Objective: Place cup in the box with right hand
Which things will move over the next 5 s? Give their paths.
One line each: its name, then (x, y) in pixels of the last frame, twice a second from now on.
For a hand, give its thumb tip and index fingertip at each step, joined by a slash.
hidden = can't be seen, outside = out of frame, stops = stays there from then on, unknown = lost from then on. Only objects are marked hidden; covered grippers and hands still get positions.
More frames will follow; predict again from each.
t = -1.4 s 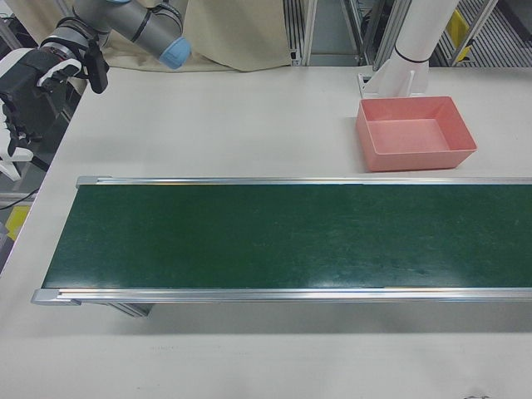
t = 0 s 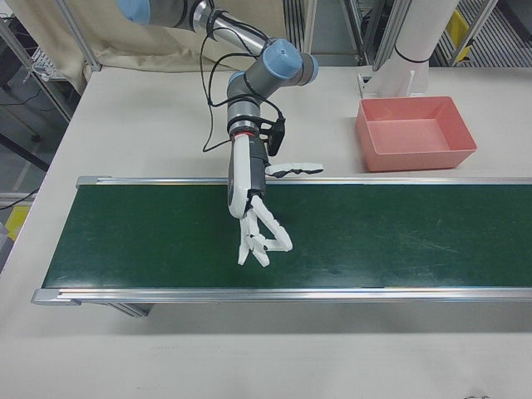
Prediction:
blue cup: hidden hidden hidden hidden hidden hidden hidden hidden (523, 230) (504, 225) (480, 223)
robot hand: (322, 169)/(267, 246) (325, 166)/(269, 245) (328, 164)/(271, 244) (330, 162)/(274, 243) (332, 163)/(276, 242) (338, 169)/(284, 247) (355, 176)/(310, 253) (375, 179)/(348, 250) (386, 182)/(371, 250) (380, 187)/(363, 253) (375, 192)/(357, 256)

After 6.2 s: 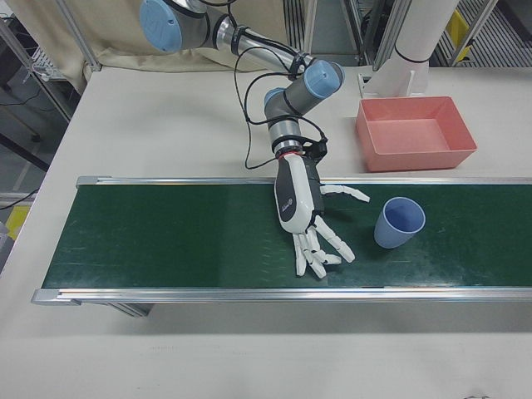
blue cup: (399, 222) (368, 221) (346, 217) (340, 205) (362, 171) (414, 115) (424, 108) (434, 100) (434, 112) (427, 139) (425, 149)
robot hand: (369, 199)/(352, 260) (369, 200)/(351, 261) (365, 197)/(350, 257) (352, 183)/(349, 244) (365, 149)/(378, 208) (409, 95)/(437, 153) (425, 86)/(446, 143) (440, 78)/(456, 134) (442, 69)/(456, 126) (434, 60)/(450, 118) (374, 78)/(369, 156)

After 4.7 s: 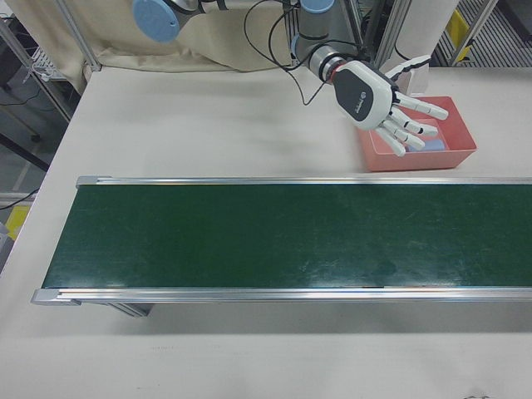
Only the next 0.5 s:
robot hand: (431, 57)/(447, 116) (342, 90)/(324, 179)

